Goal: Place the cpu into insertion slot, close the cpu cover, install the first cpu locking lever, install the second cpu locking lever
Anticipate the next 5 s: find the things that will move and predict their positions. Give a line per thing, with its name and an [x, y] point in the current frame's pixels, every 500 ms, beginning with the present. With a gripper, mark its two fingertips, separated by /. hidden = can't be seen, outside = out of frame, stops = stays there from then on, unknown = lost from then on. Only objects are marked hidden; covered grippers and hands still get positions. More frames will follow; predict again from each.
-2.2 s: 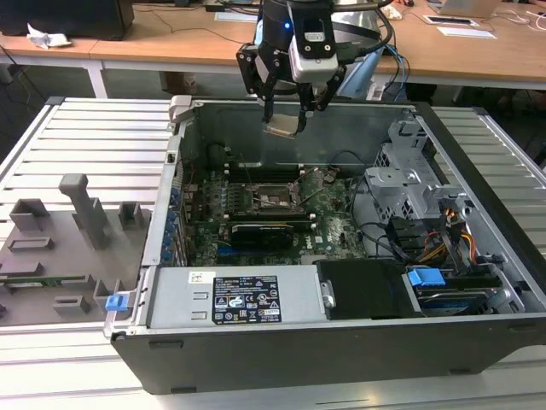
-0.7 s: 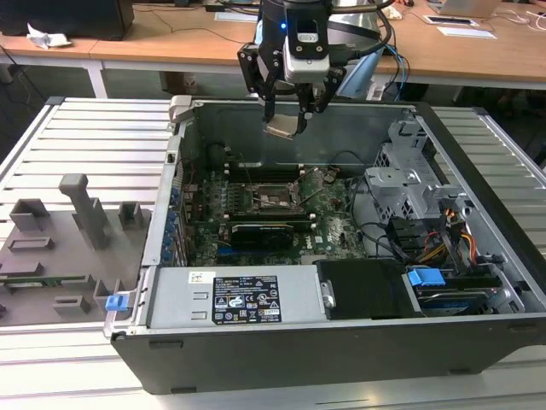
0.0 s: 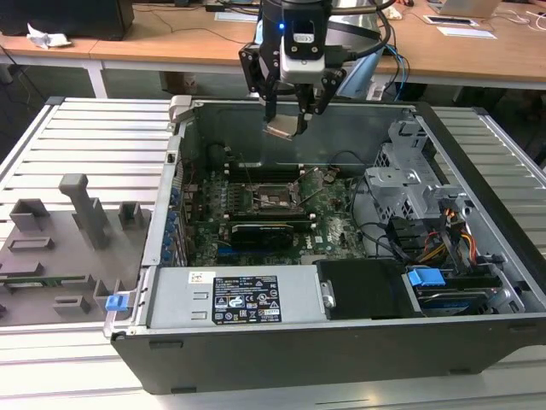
silver cpu chip: [282, 126] [282, 127] [283, 128] [283, 128] [283, 129] [283, 129] [284, 130] [284, 132] [285, 133] stops
gripper: [299, 134]/[273, 124] [299, 134]/[274, 124] [299, 135]/[275, 124] [299, 136]/[275, 124] [299, 137]/[276, 125] [299, 138]/[277, 125] [299, 141]/[279, 126] [299, 142]/[280, 127] [298, 145]/[281, 129] [298, 147]/[283, 130] [297, 150]/[285, 133]

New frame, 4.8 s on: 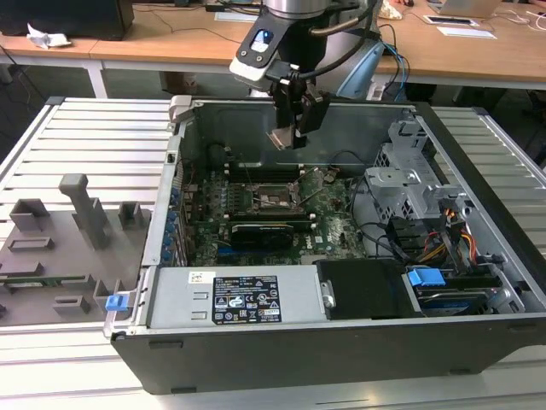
silver cpu chip: [285, 137] [285, 139] [285, 141] [285, 143] [285, 146] [284, 149] [283, 153] [283, 157] [282, 161] [282, 166] [281, 169]
gripper: [297, 148]/[284, 132] [297, 151]/[285, 134] [296, 153]/[286, 136] [295, 156]/[288, 138] [294, 159]/[289, 140] [292, 162]/[288, 144] [291, 166]/[287, 148] [289, 170]/[286, 152] [289, 174]/[285, 156] [288, 178]/[284, 160] [287, 181]/[284, 163]

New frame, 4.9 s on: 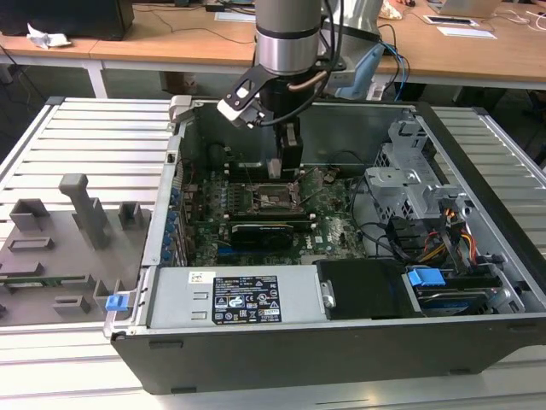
silver cpu chip: [281, 168] [281, 171] [280, 173] [278, 176] [277, 180] [276, 183] [276, 186] [276, 190] stops
gripper: [287, 180]/[284, 163] [287, 183]/[284, 165] [285, 184]/[282, 167] [283, 189]/[280, 171] [282, 193]/[280, 175] [282, 195]/[279, 177] [280, 199]/[278, 181] [279, 202]/[277, 184] stops

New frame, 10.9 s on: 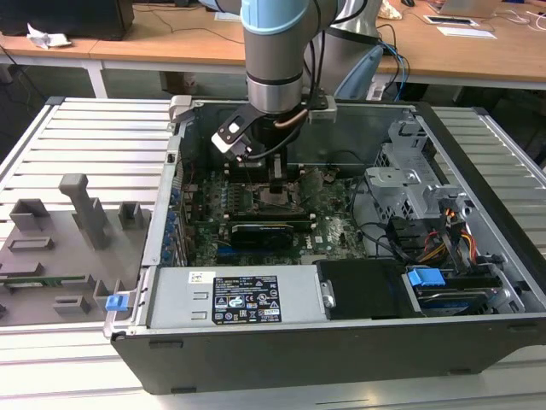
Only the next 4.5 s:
gripper: [276, 194]/[276, 194] [276, 193]/[276, 193] [277, 191]/[277, 191] [277, 189]/[277, 189] [278, 180]/[278, 179] [278, 174]/[278, 174] [282, 177]/[282, 177] [296, 177]/[296, 177] [302, 177]/[302, 177] [307, 178]/[307, 177]

